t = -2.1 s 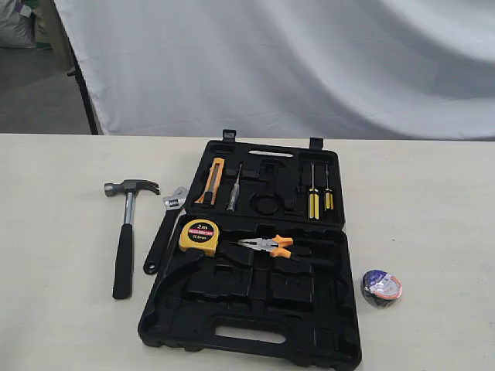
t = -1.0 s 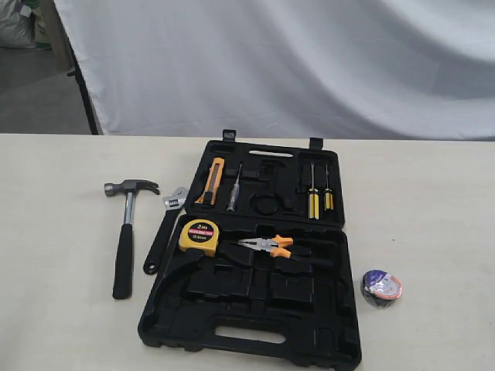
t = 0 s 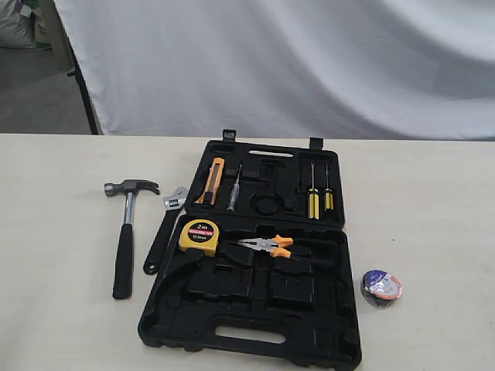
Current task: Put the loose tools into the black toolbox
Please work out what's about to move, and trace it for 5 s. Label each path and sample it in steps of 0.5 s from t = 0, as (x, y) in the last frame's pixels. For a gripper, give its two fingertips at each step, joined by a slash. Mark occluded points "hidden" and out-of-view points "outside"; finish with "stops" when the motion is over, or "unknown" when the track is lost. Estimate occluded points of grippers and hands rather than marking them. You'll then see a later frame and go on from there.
roll of electrical tape: (381, 288) (381, 288) (381, 288) (381, 288) (381, 288) (381, 288) hidden hidden hidden (293, 165) (228, 165)
robot's right gripper: outside outside (480, 198)/(480, 198) (416, 257)/(416, 257) (364, 267)/(405, 263) (366, 282)/(406, 275) (371, 286)/(405, 280) (370, 284)/(406, 281) (368, 254)/(405, 258) (284, 173)/(316, 168) (199, 167)/(229, 152)

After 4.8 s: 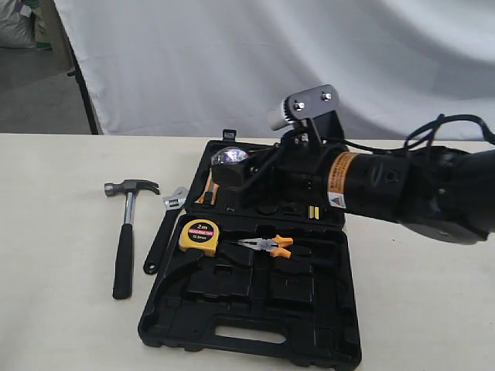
roll of electrical tape: (230, 162) (224, 171) hidden hidden hidden hidden hidden hidden (268, 202) stops
robot's right gripper: (219, 172)/(251, 159) (211, 180)/(240, 168) (228, 173)/(256, 162) (254, 183)/(283, 176) (259, 196)/(288, 191) (252, 199)/(282, 193) (247, 201)/(284, 194) (263, 175)/(284, 171) (270, 195)/(270, 195) (267, 197)/(267, 197) (265, 176)/(265, 176)

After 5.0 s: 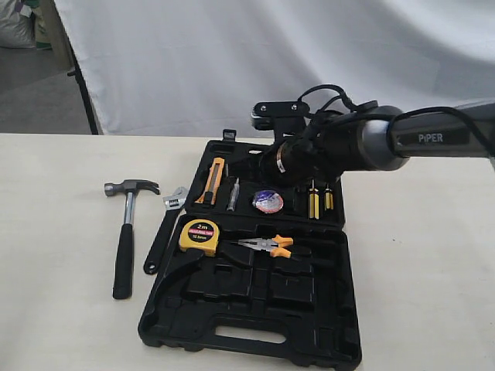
claw hammer with black handle: (127, 236) (127, 236) (127, 236) (127, 236) (127, 236) (127, 236) (127, 236) (117, 245) (108, 259) (111, 302) (122, 345)
robot's right gripper: (265, 176)/(265, 176) (201, 194)/(237, 182) (194, 194)/(231, 182) (152, 181)/(190, 170) (108, 218)/(146, 202) (107, 223)/(144, 208) (105, 226)/(140, 212) (118, 225)/(129, 220) (102, 237)/(115, 232) (78, 311)/(90, 302) (108, 365)/(120, 355)

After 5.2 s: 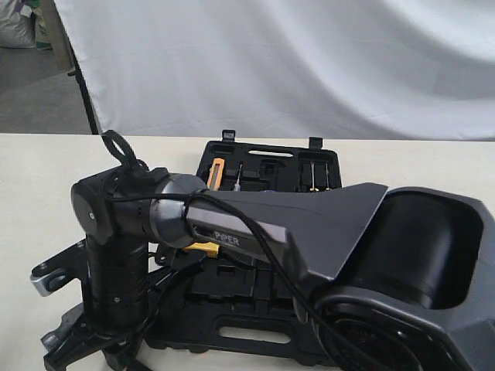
claw hammer with black handle: (125, 359) (130, 361) (134, 362) (133, 360) (142, 360) (203, 315) (256, 276) (251, 295) (251, 296) (249, 297) (247, 300)
robot's right gripper: outside/(125, 362) (121, 369)/(133, 358) outside/(144, 349) (75, 337)/(110, 303) (84, 339)/(98, 326) (82, 291)/(97, 276) (186, 283)/(192, 270) (190, 298)/(195, 285) (189, 303)/(199, 275) (175, 289)/(193, 250) (176, 258)/(180, 252)

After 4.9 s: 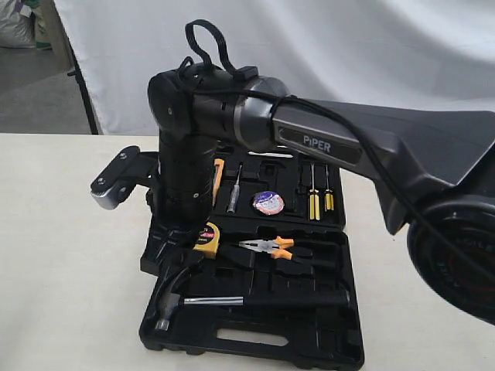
robot's right gripper: (174, 263)/(184, 245) (183, 289)/(183, 289) (211, 282)/(211, 282) (217, 280)/(217, 280) (234, 312)/(234, 312) (217, 269)/(217, 269) (210, 316)/(210, 316) (234, 262)/(234, 262) (242, 277)/(242, 277) (226, 275)/(226, 275) (217, 271)/(217, 271)

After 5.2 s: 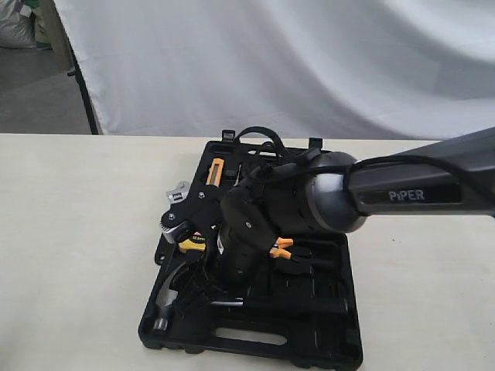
claw hammer with black handle: (247, 303) (247, 299) (246, 305) (246, 306) (246, 306) (246, 307) (253, 313) (258, 317) stops
open black toolbox: (254, 254) (254, 254) (254, 254) (254, 254) (254, 254) (254, 254) (260, 258) (264, 260) stops
robot's right gripper: (224, 297)/(224, 297) (216, 260)/(216, 260) (217, 311)/(217, 311) (214, 302)/(214, 302) (203, 303)/(203, 303) (231, 306)/(231, 306) (242, 314)/(242, 314) (219, 271)/(219, 271) (161, 213)/(161, 213) (158, 230)/(161, 229) (154, 223)/(189, 215)

